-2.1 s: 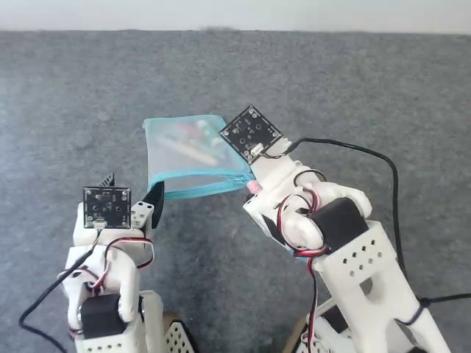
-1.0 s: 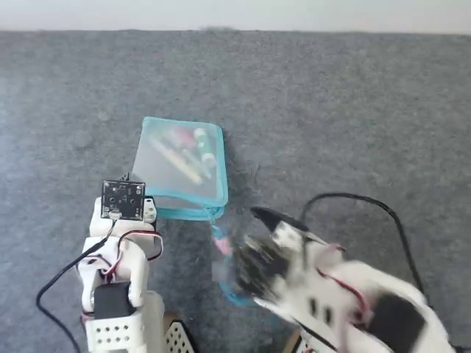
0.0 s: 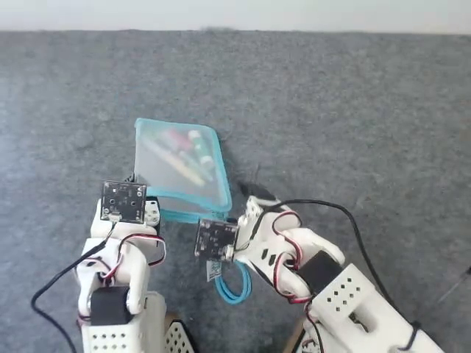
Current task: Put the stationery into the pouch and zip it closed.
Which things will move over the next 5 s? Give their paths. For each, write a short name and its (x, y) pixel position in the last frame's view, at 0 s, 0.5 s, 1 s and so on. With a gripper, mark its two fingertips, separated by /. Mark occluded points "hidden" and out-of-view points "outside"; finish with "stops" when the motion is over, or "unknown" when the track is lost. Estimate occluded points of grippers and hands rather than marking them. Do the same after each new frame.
blue mesh zipper pouch: (182, 170) (181, 169) (180, 168) (183, 166) (184, 128) (179, 140) (172, 150) (174, 153) (182, 147) (194, 139) (210, 138)
left gripper: (135, 174)/(147, 185) (134, 173)/(146, 184) (132, 172)/(145, 183) (131, 172)/(158, 183) (125, 178)/(174, 182) (157, 176)/(201, 188) (166, 179)/(204, 193) (171, 179)/(195, 190) (167, 178)/(179, 184) (155, 177)/(168, 183) (141, 178)/(162, 182)
right gripper: (218, 224)/(238, 182) (212, 216)/(229, 182) (205, 208)/(220, 183) (207, 194)/(215, 184) (213, 149)/(220, 142) (205, 166)/(212, 159) (200, 177)/(206, 169) (203, 182)/(209, 175) (214, 177)/(220, 169) (229, 165)/(237, 158) (249, 163)/(260, 156)

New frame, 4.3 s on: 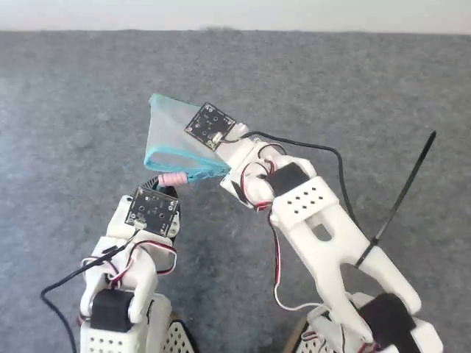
blue mesh zipper pouch: (188, 140) (204, 138) (220, 137) (235, 135) (231, 152) stops
green and white glue stick: hidden hidden hidden (253, 110) (251, 123) stops
pastel pink and yellow pen: hidden hidden hidden (229, 125) (222, 138) stops
left gripper: (160, 176)/(171, 183) (147, 177)/(165, 182) (134, 178)/(158, 182) (121, 179)/(152, 181) (118, 177)/(168, 178) (126, 179)/(175, 178) (126, 188)/(175, 185) (128, 201)/(179, 201) (130, 213)/(183, 215) (131, 217)/(185, 220) (131, 217)/(185, 220)
right gripper: (222, 166)/(228, 159) (241, 164)/(251, 157) (261, 162)/(273, 155) (281, 160)/(296, 153) (298, 167)/(338, 147) (306, 191)/(352, 171) (316, 217)/(364, 202) (339, 238)/(389, 231) (355, 253)/(407, 251) (358, 254)/(411, 254) (358, 254)/(411, 254)

